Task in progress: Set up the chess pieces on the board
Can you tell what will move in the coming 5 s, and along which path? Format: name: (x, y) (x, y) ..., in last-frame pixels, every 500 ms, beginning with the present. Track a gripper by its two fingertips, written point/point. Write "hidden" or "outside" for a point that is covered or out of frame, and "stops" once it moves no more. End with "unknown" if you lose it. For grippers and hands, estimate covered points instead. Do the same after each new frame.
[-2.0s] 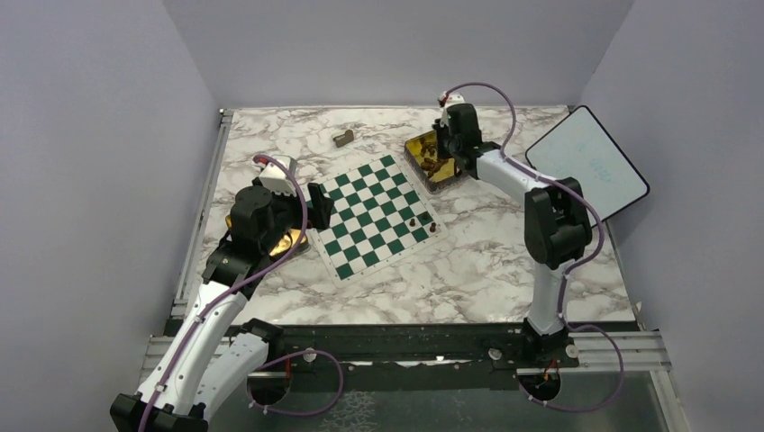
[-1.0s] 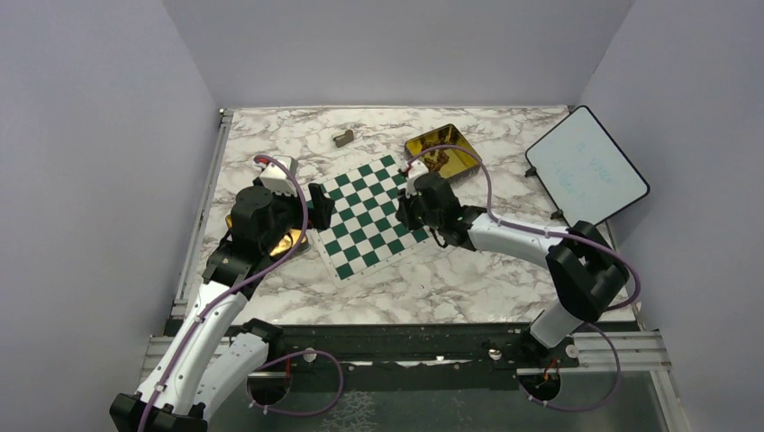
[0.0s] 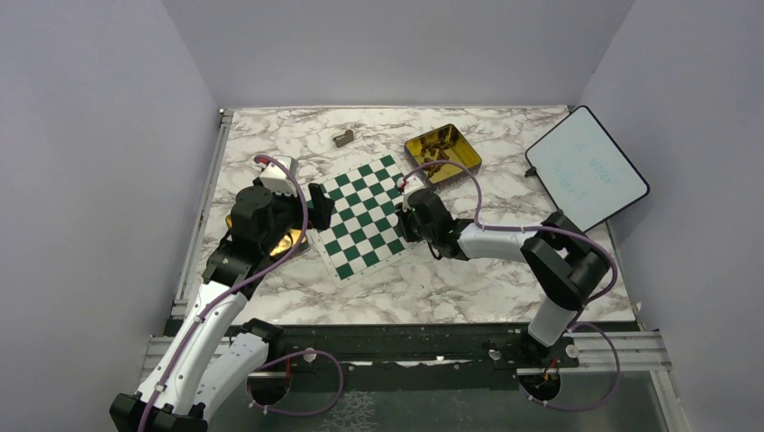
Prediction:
robot's right gripper: (398, 225)/(401, 224) (398, 227)/(401, 225) (398, 226)/(401, 225) (398, 223)/(401, 222) (398, 223)/(401, 222) (397, 225)/(402, 223) (394, 224)/(405, 219) (399, 180)/(411, 175) (438, 145)/(446, 144) (422, 144)/(429, 143) (417, 144)/(426, 143)

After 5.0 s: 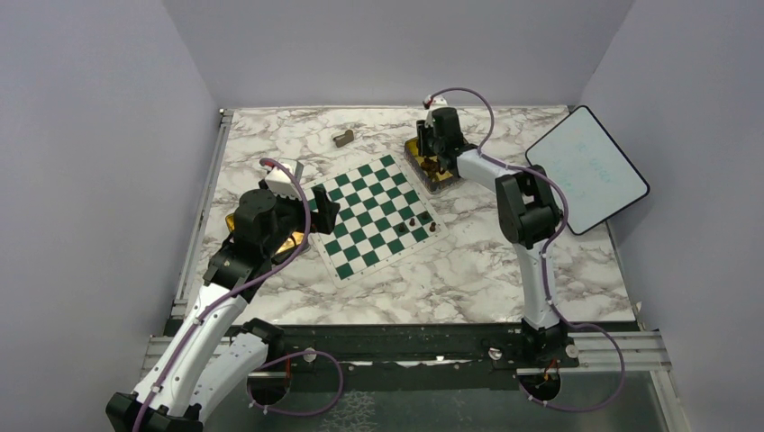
robot's right gripper: (417, 144)/(426, 143) (418, 145)/(425, 144) (421, 147)/(424, 146) (424, 137)/(427, 137) (431, 143)/(434, 143) (415, 172)/(418, 172) (398, 213)/(401, 211) (390, 222)/(392, 220) (387, 229)/(390, 227) stops

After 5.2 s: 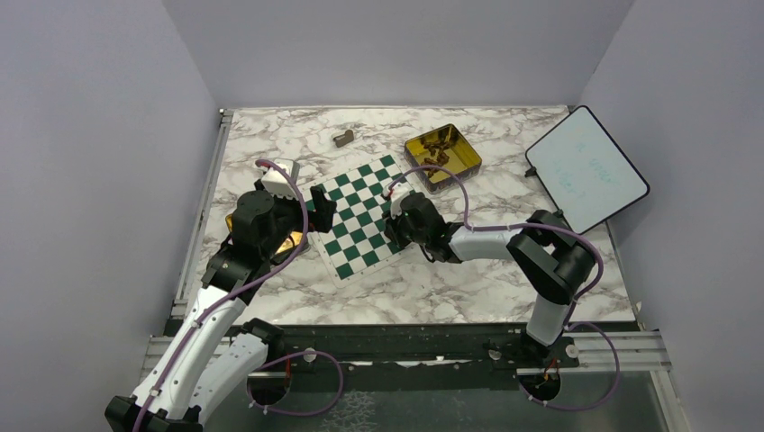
robot's right gripper: (385, 232)/(390, 228) (382, 230)/(391, 223) (378, 186)/(389, 181) (431, 150)/(440, 148) (436, 133)/(443, 132) (441, 135)/(448, 134) (439, 137)/(444, 136) (440, 138)/(443, 137) (444, 133)/(447, 133) (448, 135)/(451, 134) (419, 164)/(422, 163)

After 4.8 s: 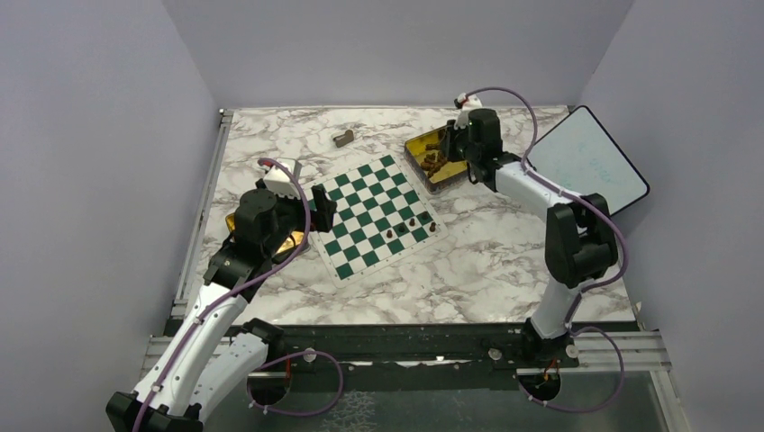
robot's right gripper: (439, 146)/(441, 145) (393, 191)/(395, 190) (375, 219)/(378, 217) (371, 229)/(373, 227) (371, 235)/(373, 233) (371, 235)/(373, 233) (369, 235)/(371, 233) (360, 231)/(369, 223) (376, 185)/(387, 179) (443, 145)/(452, 143) (443, 145)/(450, 143)

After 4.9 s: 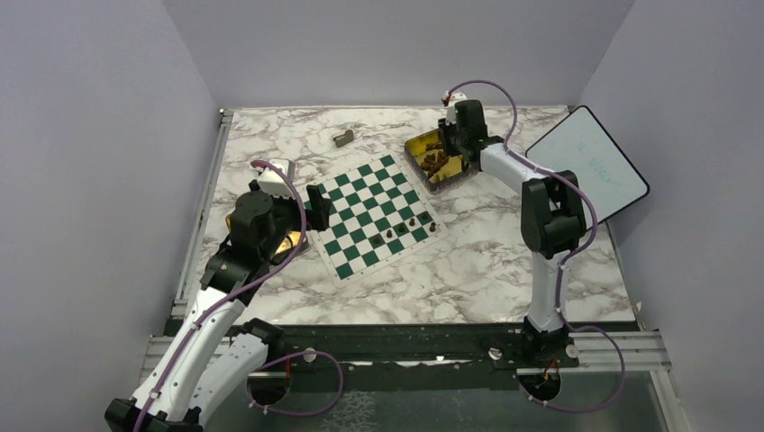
dark brown chess piece: (443, 158) (443, 158) (443, 158) (443, 158) (443, 158) (444, 158) (445, 158) (439, 165) (394, 185) stops
robot's left gripper: (293, 195)/(329, 199) (293, 195)/(329, 199) (293, 195)/(330, 199) (294, 195)/(330, 200) (293, 195)/(329, 199) (290, 196)/(327, 199) (300, 200)/(334, 202) (340, 188)/(363, 186) (367, 184)/(382, 179) (377, 180)/(387, 175) (385, 178)/(388, 176)
robot's right gripper: (444, 146)/(451, 144) (443, 149)/(450, 147) (443, 156)/(449, 154) (444, 161)/(451, 158) (441, 160)/(445, 158) (444, 161)/(445, 160) (446, 156)/(448, 156) (441, 166)/(442, 165) (400, 188)/(401, 188) (394, 186)/(395, 186) (393, 188)/(394, 188)

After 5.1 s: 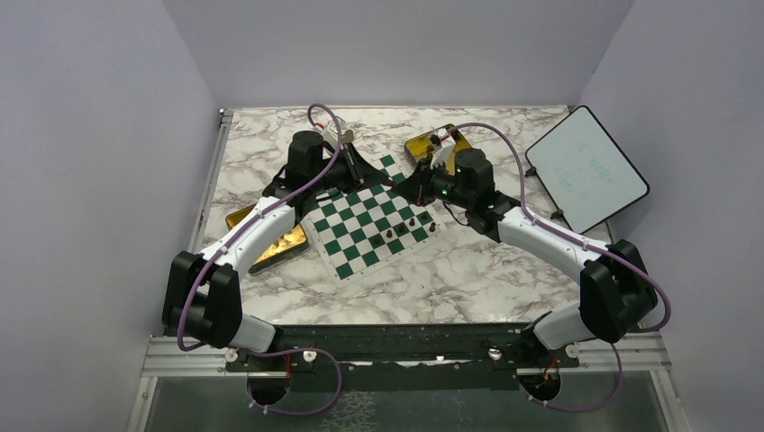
dark brown chess piece: (392, 184) (388, 197) (371, 223) (360, 248) (358, 259) stops
robot's left gripper: (386, 178)/(387, 177) (380, 188)/(380, 188) (367, 214)/(367, 214) (359, 240)/(359, 240) (359, 254)/(359, 254) (358, 255)/(358, 255) (357, 257)/(357, 257) (357, 257)/(358, 258) (355, 254)/(364, 255) (341, 214)/(370, 213) (320, 195)/(356, 201)
robot's right gripper: (393, 188)/(393, 188) (389, 198)/(400, 193) (400, 214)/(424, 205) (411, 220)/(437, 212) (413, 219)/(440, 212) (414, 218)/(441, 211) (415, 218)/(442, 211) (415, 218)/(442, 211) (415, 219)/(442, 212) (417, 203)/(447, 199) (423, 166)/(443, 166)

